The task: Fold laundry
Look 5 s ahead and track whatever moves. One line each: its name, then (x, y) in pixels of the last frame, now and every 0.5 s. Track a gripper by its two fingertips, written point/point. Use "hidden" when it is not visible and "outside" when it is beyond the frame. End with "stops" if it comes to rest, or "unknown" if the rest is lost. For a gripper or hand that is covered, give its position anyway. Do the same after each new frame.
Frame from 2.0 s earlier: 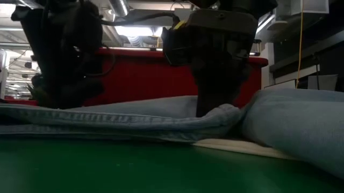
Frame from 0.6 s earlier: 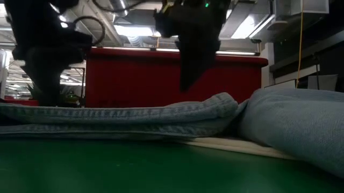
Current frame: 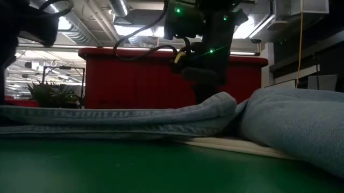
light blue jeans: (204, 123) (204, 123) (204, 123) (204, 123) (204, 123) (204, 123) (204, 123) (198, 123) (195, 122) (212, 106) (237, 108)
left gripper: (0, 110)/(2, 109) (0, 94)/(0, 92) (0, 101)/(2, 98) (0, 107)/(4, 104) (0, 117)/(8, 112) (1, 126)/(12, 121) (4, 124)/(11, 122) (0, 112)/(2, 110) (0, 89)/(5, 87) (47, 15)/(54, 13) (148, 7)/(154, 6)
right gripper: (198, 117)/(204, 116) (204, 102)/(209, 100) outside outside outside outside outside outside outside outside outside

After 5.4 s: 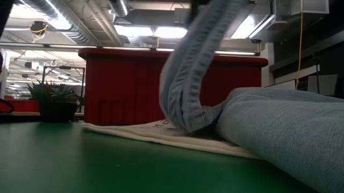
light blue jeans: (258, 109) (272, 106) (275, 109) (275, 109) (275, 109) (275, 108) (275, 113) (274, 118) stops
left gripper: (228, 0)/(234, 0) (318, 14)/(322, 13) outside outside outside (340, 36)/(343, 33) (331, 41)/(335, 33) (322, 46)/(327, 33) (275, 31)/(281, 20) (245, 22)/(255, 11) (246, 24)/(257, 13)

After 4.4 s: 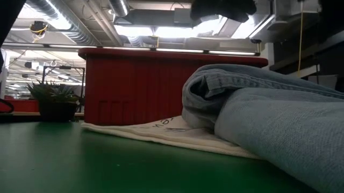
light blue jeans: (274, 120) (274, 120) (274, 120) (274, 120) (274, 120) (275, 120) (278, 120) (281, 121) (281, 127) (280, 132) (281, 131)
left gripper: (245, 22)/(255, 11) (246, 24)/(257, 13) (247, 23)/(257, 11) (248, 21)/(259, 9) (248, 20)/(259, 9) (248, 20)/(259, 9) (253, 33)/(263, 22) (258, 46)/(268, 36) (223, 96)/(235, 88) (217, 101)/(229, 92) (237, 82)/(249, 74)
right gripper: outside (334, 105)/(343, 104) (324, 110)/(338, 110) (325, 117)/(336, 117) (329, 117)/(333, 117) (339, 108)/(342, 108) (341, 108)/(343, 108) (343, 107)/(343, 107) (343, 106)/(343, 106) (341, 99)/(343, 99) (337, 99)/(343, 98)

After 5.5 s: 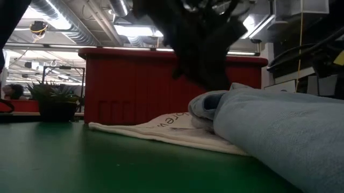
light blue jeans: (284, 130) (284, 130) (284, 130) (283, 132) (277, 135) (277, 136) (276, 137) (275, 135) (272, 122) (271, 112) (271, 112)
cream canvas tote bag: (224, 135) (224, 135) (224, 135) (223, 134) (219, 133) (219, 133) (219, 133) (218, 134) (213, 136) stops
left gripper: (216, 94)/(230, 90) (218, 94)/(232, 89) (212, 97)/(226, 93) (202, 109)/(214, 105) (197, 109)/(209, 106) (202, 110)/(214, 106) (207, 111)/(219, 107) (207, 112)/(220, 106) (189, 111)/(203, 103) (186, 96)/(199, 87) (198, 66)/(208, 56)
right gripper: (341, 109)/(343, 108) (322, 91)/(331, 89) (285, 87)/(294, 84) (286, 114)/(298, 114) (279, 118)/(291, 118) (301, 123)/(310, 123) (322, 128)/(329, 128) (339, 132)/(343, 132) outside outside outside

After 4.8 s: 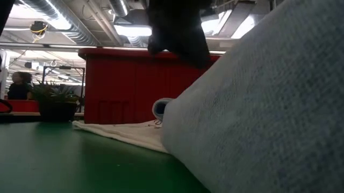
light blue jeans: (271, 112) (271, 112) (271, 112) (271, 112) (271, 113) (270, 118) (269, 123) (268, 127) (264, 121) (261, 117) (257, 126)
left gripper: (199, 68)/(209, 60) (197, 62)/(207, 50) (196, 60)/(207, 47) (197, 60)/(208, 48) (198, 59)/(209, 48) (200, 56)/(211, 43) (203, 53)/(214, 38) (206, 43)/(219, 25) (192, 28)/(202, 20) (161, 23)/(174, 12) (165, 86)/(183, 73)

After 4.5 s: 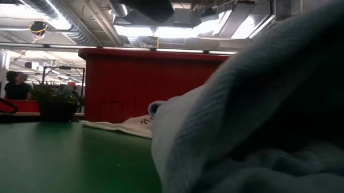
light blue jeans: (261, 117) (257, 126) (253, 120) (251, 90) (249, 71) (246, 69) (243, 72) (242, 79) (247, 93) (250, 96) (250, 99)
left gripper: (161, 23)/(174, 12) (165, 86)/(183, 73) (171, 115)/(189, 102) (179, 91)/(188, 83) outside outside outside (167, 26)/(173, 22) (169, 58)/(174, 55) (169, 67)/(174, 65) (168, 71)/(178, 68)
right gripper: outside outside outside outside outside outside outside (309, 44)/(315, 43) (298, 69)/(303, 68) (286, 76)/(292, 75) (276, 80)/(287, 79)

